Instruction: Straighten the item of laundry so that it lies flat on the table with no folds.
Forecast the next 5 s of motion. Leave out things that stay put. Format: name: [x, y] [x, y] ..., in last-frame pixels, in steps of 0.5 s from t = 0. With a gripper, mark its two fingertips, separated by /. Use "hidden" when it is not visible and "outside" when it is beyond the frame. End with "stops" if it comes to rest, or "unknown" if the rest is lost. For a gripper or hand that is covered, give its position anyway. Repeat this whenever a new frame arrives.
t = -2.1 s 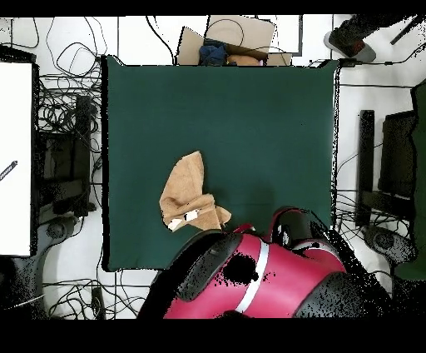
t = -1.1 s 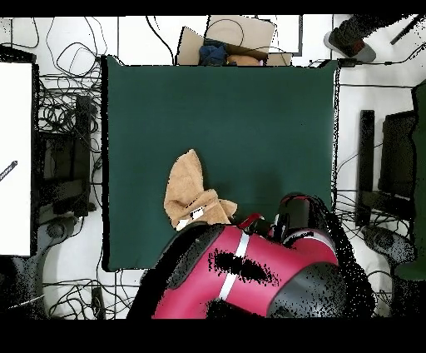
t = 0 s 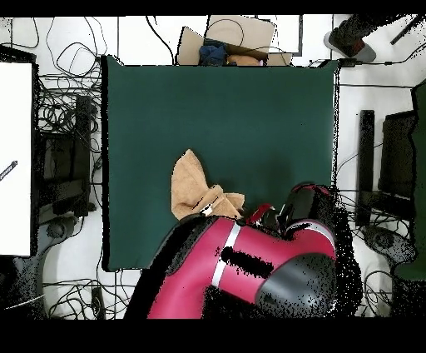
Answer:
tan towel: [201, 192] [203, 191] [205, 190] [207, 190] [211, 188] [217, 186] [223, 183] [225, 181] [228, 180] [231, 179] [232, 177]
robot gripper: [240, 209]/[239, 212] [242, 206]/[242, 210] [244, 204]/[244, 208] [247, 202]/[246, 206] [251, 196]/[251, 200] [258, 187]/[257, 190] [265, 176]/[264, 179] [267, 167]/[267, 171] [269, 160]/[270, 164] [272, 156]/[272, 159] [272, 153]/[273, 156]

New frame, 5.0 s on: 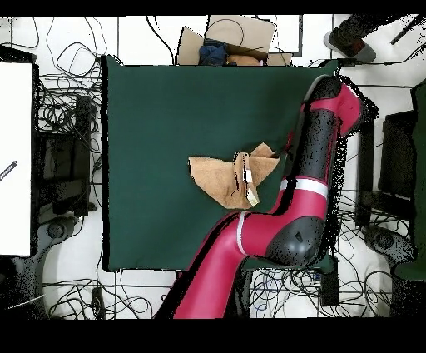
tan towel: [232, 177] [232, 174] [232, 167] [231, 163] [231, 162] [236, 169] [244, 179] [245, 184] [234, 189] [216, 192] [204, 197]
robot gripper: [272, 153]/[273, 156] [271, 145]/[272, 149] [264, 135]/[266, 139] [258, 132]/[259, 135] [253, 137]/[255, 139] [250, 153]/[253, 156] [252, 179]/[255, 182] [248, 196]/[250, 198] [232, 199]/[235, 202] [211, 207]/[214, 210] [190, 211]/[193, 213]

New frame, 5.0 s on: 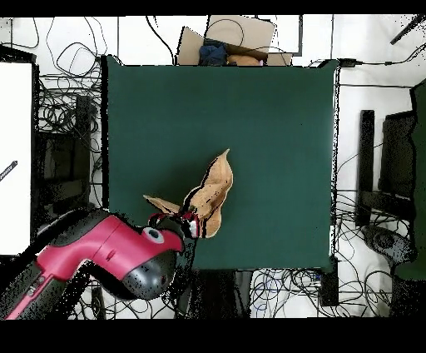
tan towel: [202, 197] [199, 196] [199, 195] [198, 193] [198, 193] [202, 195] [208, 198] [214, 201] [213, 202] [210, 202] [207, 201]
robot gripper: [188, 211]/[191, 214] [186, 209]/[189, 212] [192, 210]/[194, 212] [201, 211]/[204, 214] [213, 213]/[216, 216] [227, 214]/[229, 217] [237, 218]/[240, 221] [243, 223]/[245, 226] [240, 223]/[242, 227] [235, 225]/[237, 228] [230, 226]/[232, 229]

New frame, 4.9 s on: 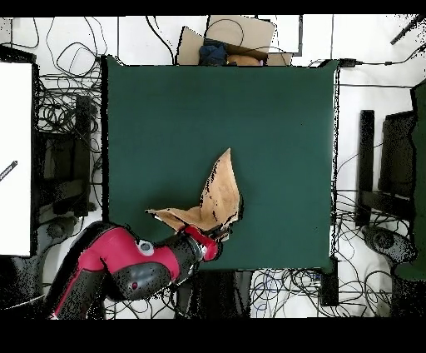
tan towel: [207, 201] [208, 202] [212, 202] [221, 203] [227, 201] [213, 194] [207, 191] [204, 189] [203, 188] stops
robot gripper: [230, 226]/[232, 230] [231, 225]/[233, 228] [239, 223]/[241, 225] [253, 222]/[256, 225] [254, 224]/[256, 227] [228, 211]/[229, 214] [218, 203]/[220, 207] [213, 201]/[215, 204] [210, 199]/[212, 202] [208, 198]/[210, 202] [206, 196]/[208, 199]

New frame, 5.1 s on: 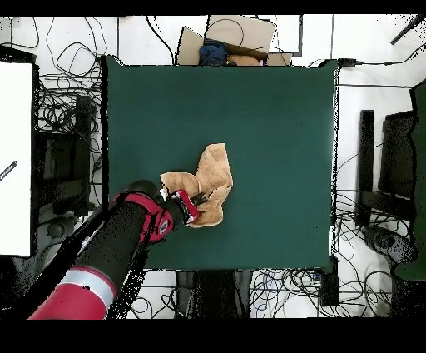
tan towel: [200, 186] [199, 186] [197, 186] [195, 187] [194, 187] [193, 187] [192, 187] [192, 187] [192, 187] [190, 187] [186, 187]
robot gripper: [205, 195]/[207, 198] [202, 191]/[203, 195] [196, 186]/[197, 190] [189, 182]/[190, 186] [187, 181]/[188, 184] [185, 181]/[187, 184] [184, 181]/[186, 184] [184, 181]/[185, 184] [184, 181]/[185, 184] [182, 181]/[184, 184] [178, 180]/[179, 183]

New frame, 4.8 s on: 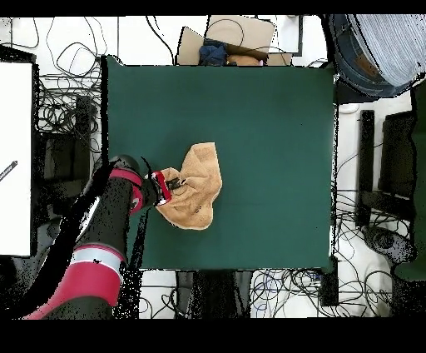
tan towel: [188, 187] [184, 186] [183, 186] [182, 186] stops
robot gripper: [180, 180]/[181, 184] [176, 179]/[177, 182] [168, 172]/[169, 176] [159, 166]/[160, 169] [152, 162]/[153, 165] [149, 161]/[150, 164] [147, 160]/[148, 163] [148, 163]/[148, 167] [149, 168]/[150, 172] [149, 172]/[150, 176] [143, 175]/[143, 178]

